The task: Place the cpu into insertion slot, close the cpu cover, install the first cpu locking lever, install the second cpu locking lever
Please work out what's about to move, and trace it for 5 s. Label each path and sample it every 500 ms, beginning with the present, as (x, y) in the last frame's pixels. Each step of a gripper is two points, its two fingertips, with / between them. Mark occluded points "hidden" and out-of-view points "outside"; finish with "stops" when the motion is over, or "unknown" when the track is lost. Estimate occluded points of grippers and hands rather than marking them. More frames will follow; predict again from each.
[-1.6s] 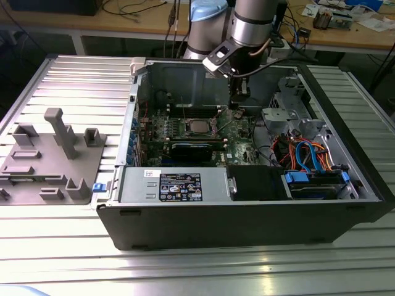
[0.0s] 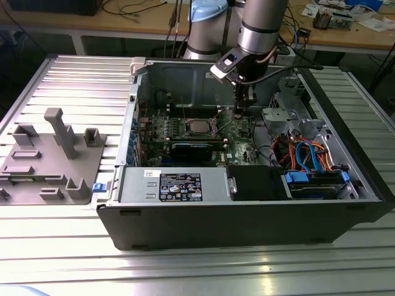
gripper: (238, 112)/(237, 112) (237, 115)/(237, 115) (236, 115)/(236, 115) (236, 115)/(236, 115) (234, 115)/(233, 115) (233, 115)/(233, 115) (233, 115)/(233, 115) (231, 115)/(231, 115) stops

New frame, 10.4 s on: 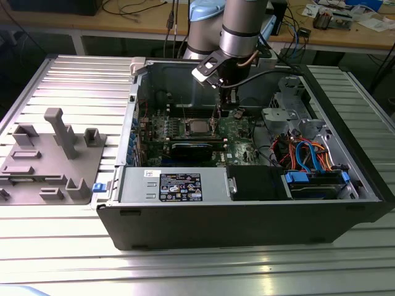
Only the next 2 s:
metal CPU socket cover: (213, 122) (213, 122) (211, 123) (207, 124) (202, 126)

